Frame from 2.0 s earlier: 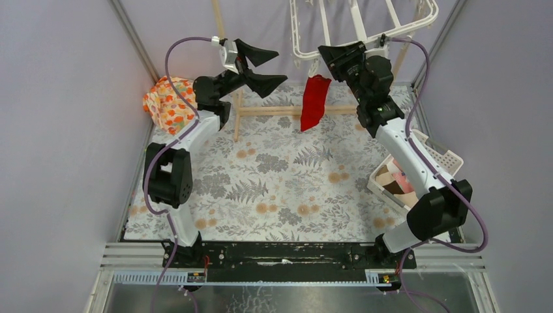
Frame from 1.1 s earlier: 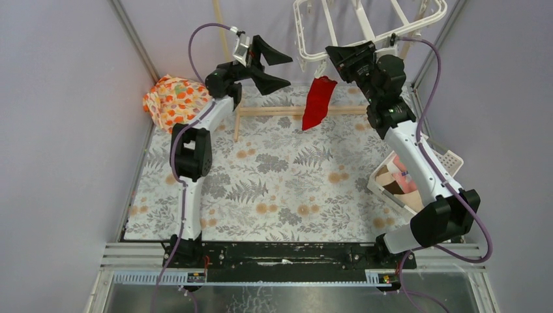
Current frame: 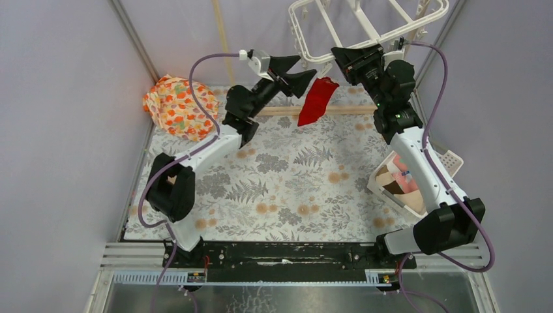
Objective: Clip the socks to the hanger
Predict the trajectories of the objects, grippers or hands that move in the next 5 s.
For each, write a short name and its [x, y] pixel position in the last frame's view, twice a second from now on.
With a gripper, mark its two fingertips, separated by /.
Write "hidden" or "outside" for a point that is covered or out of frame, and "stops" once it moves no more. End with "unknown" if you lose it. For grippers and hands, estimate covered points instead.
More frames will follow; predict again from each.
white clip hanger: [364, 21] [361, 22] [359, 22] [356, 22] [353, 22] [350, 22] [347, 22] [347, 22] stops
left gripper: [301, 57]/[316, 71] [285, 68]/[310, 72] [286, 71]/[312, 73] [283, 70]/[308, 72] [279, 69]/[303, 69] [283, 68]/[308, 70] [287, 67]/[313, 70] [292, 66]/[304, 71] [279, 68]/[299, 71] [269, 82]/[298, 84] [279, 81]/[308, 84]
right gripper: [331, 48]/[334, 53] [329, 50]/[332, 55] [327, 53]/[330, 58] [325, 54]/[328, 59] [324, 55]/[327, 60] [322, 56]/[325, 60] [321, 56]/[323, 61] stops

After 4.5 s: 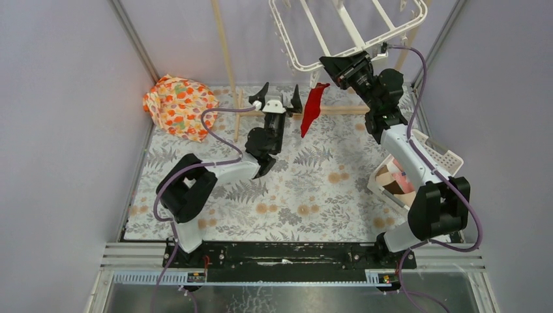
white clip hanger: [344, 22] [343, 22] [341, 22] [341, 22] [340, 23] [338, 23] [333, 23] [334, 22] [333, 24] [331, 27] [329, 28]
left gripper: [268, 82]/[297, 84] [278, 81]/[307, 84] [285, 77]/[314, 80] [286, 73]/[314, 75] [284, 73]/[308, 74] [287, 75]/[297, 75] [279, 67]/[286, 66] [284, 58]/[285, 62] [285, 65]/[285, 68] [285, 77]/[286, 80] [286, 82]/[287, 85]
right gripper: [319, 57]/[321, 61] [318, 58]/[320, 62] [317, 59]/[320, 63] [317, 59]/[320, 63] [317, 59]/[320, 63] [316, 60]/[319, 65] [313, 60]/[316, 64] [315, 59]/[318, 63] [315, 61]/[318, 66] [314, 64]/[317, 68] [314, 67]/[318, 73]

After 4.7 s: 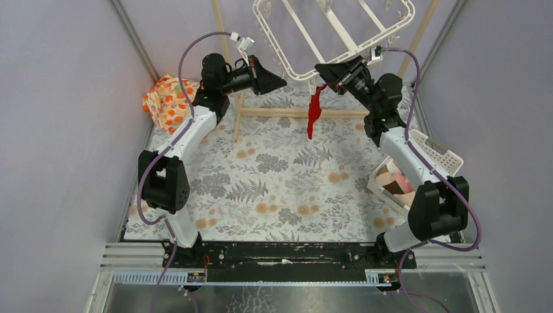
red sock: [314, 109] [313, 108] [310, 108] [306, 110] [314, 116] [314, 117] [312, 116] [311, 114] [306, 113] [298, 114] [291, 116]
white clip hanger: [331, 28] [328, 28] [324, 28] [320, 28] [316, 28] stops
left gripper: [286, 81]/[287, 85] [285, 83]/[286, 86] [285, 85]/[286, 87] [286, 86]/[287, 89] [288, 87]/[288, 90] [288, 87]/[288, 90] [288, 86]/[288, 88] [286, 81]/[287, 84] [282, 78]/[283, 80] [277, 74]/[278, 77] [278, 74]/[280, 79]
right gripper: [314, 65]/[317, 69] [314, 68]/[318, 75] [311, 76]/[316, 84] [304, 92]/[308, 98] [291, 86]/[292, 97] [292, 76]/[284, 103] [301, 70]/[293, 98] [313, 62]/[316, 80] [322, 54]/[327, 66] [327, 47]/[330, 55] [329, 42]/[332, 47]

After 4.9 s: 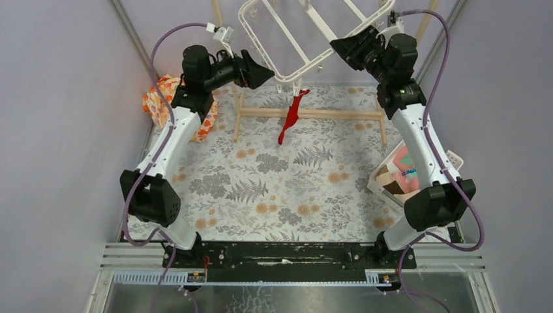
red sock: [292, 115] [288, 118] [284, 121] [284, 115] [287, 103] [291, 96] [284, 86] [266, 71] [265, 102] [263, 109] [261, 112]
white clip hanger: [312, 27] [312, 26] [311, 24] [311, 23] [311, 22] [318, 20] [319, 19] [310, 20] [306, 19] stops
left gripper: [273, 72]/[275, 74] [290, 79]/[295, 92] [307, 87]/[314, 110] [308, 80]/[321, 102] [305, 75]/[321, 97] [307, 67]/[324, 89] [303, 60]/[320, 78] [288, 54]/[307, 67] [292, 57]/[312, 70] [290, 73]/[302, 88] [286, 91]/[289, 110]
right gripper: [330, 42]/[333, 47] [328, 43]/[331, 48] [325, 45]/[328, 50] [324, 45]/[327, 50] [323, 44]/[326, 49] [326, 42]/[329, 47] [326, 41]/[329, 46] [320, 41]/[323, 47] [317, 41]/[320, 46] [319, 47]/[325, 55] [323, 54]/[331, 66]

